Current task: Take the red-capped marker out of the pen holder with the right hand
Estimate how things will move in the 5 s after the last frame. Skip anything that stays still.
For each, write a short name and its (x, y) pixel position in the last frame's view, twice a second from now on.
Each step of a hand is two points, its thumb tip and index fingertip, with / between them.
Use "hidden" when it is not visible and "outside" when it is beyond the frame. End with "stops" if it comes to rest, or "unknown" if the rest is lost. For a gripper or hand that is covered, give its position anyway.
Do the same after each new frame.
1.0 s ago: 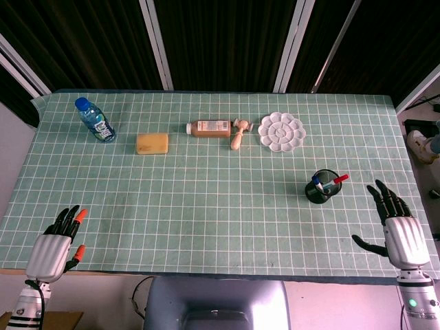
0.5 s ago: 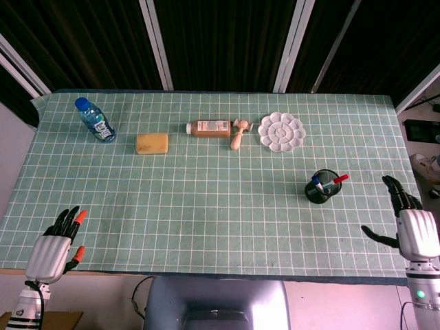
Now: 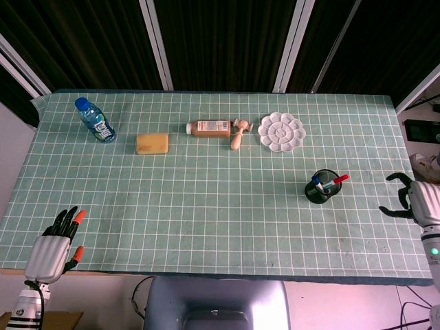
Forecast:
red-capped marker: (330, 184) (330, 184) (330, 184) (330, 184) (330, 184) (330, 184) (331, 185) (340, 182) (321, 168) (270, 169) (243, 181)
right robot hand: (379, 207)/(386, 179) (353, 184)/(356, 161) (349, 184)/(351, 168) (344, 183)/(345, 171) (342, 181)/(343, 174) (342, 181)/(343, 175) (342, 183)/(343, 176) (351, 181)/(353, 174) (333, 171)/(335, 163) (282, 172)/(283, 164) (253, 181)/(253, 174)

